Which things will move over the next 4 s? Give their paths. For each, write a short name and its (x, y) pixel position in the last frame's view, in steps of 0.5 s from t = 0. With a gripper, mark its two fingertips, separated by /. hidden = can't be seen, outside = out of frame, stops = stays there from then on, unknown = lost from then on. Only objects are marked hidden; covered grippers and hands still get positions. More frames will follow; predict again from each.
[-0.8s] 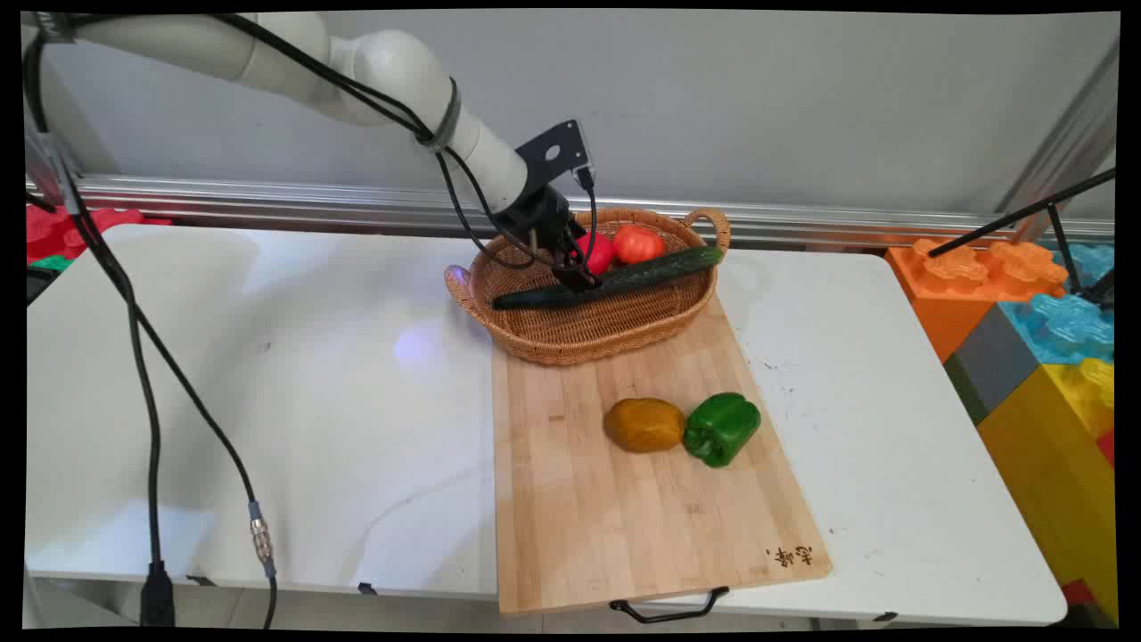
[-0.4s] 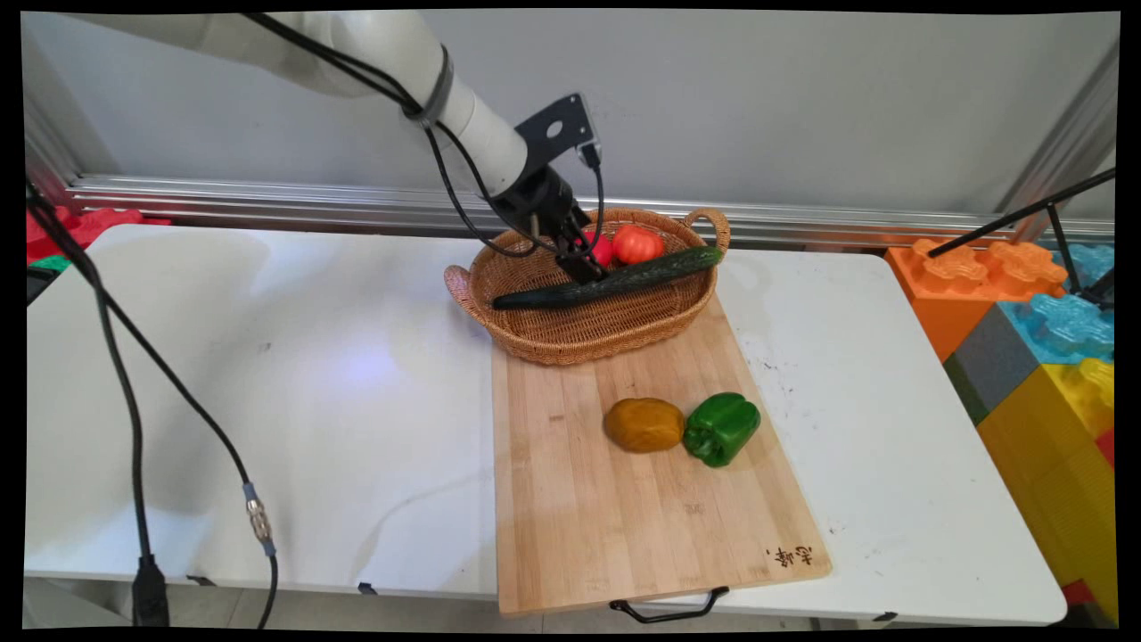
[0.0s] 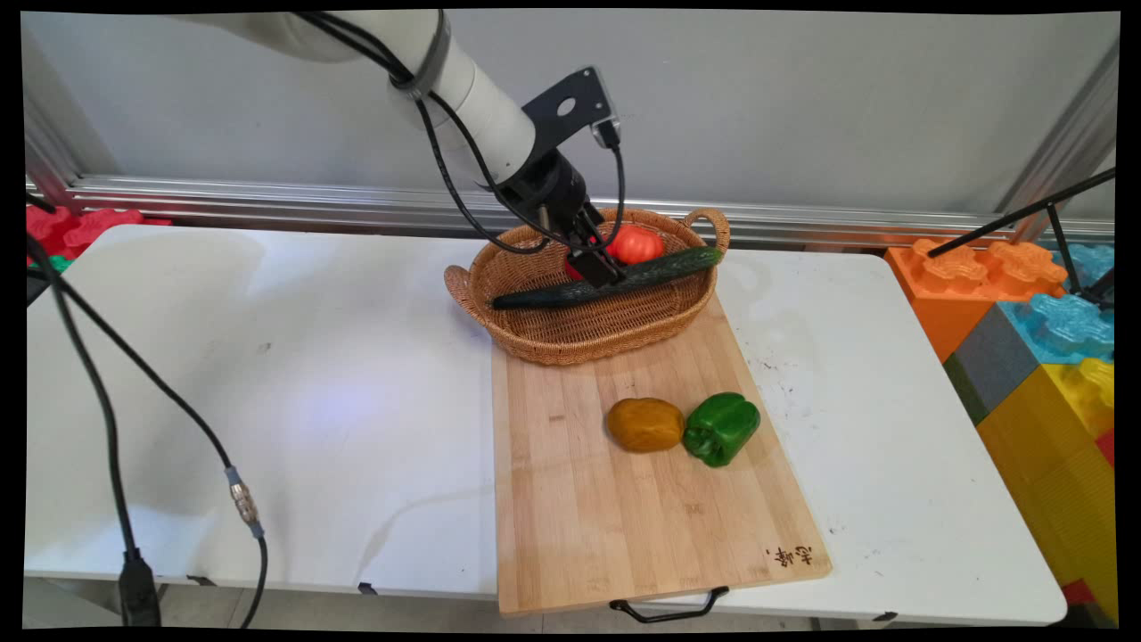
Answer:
yellow-brown potato: (644, 424) (644, 424) (644, 424) (644, 424) (644, 424) (651, 406) (658, 358) (653, 270) (633, 268)
robot gripper: (608, 284)/(606, 239) (596, 338)/(592, 282) (578, 412)/(574, 348) (606, 443)/(603, 381) (636, 462)/(629, 403) (648, 438)/(641, 386) (657, 385)/(650, 339) (652, 292)/(648, 253) (636, 284)/(633, 248)

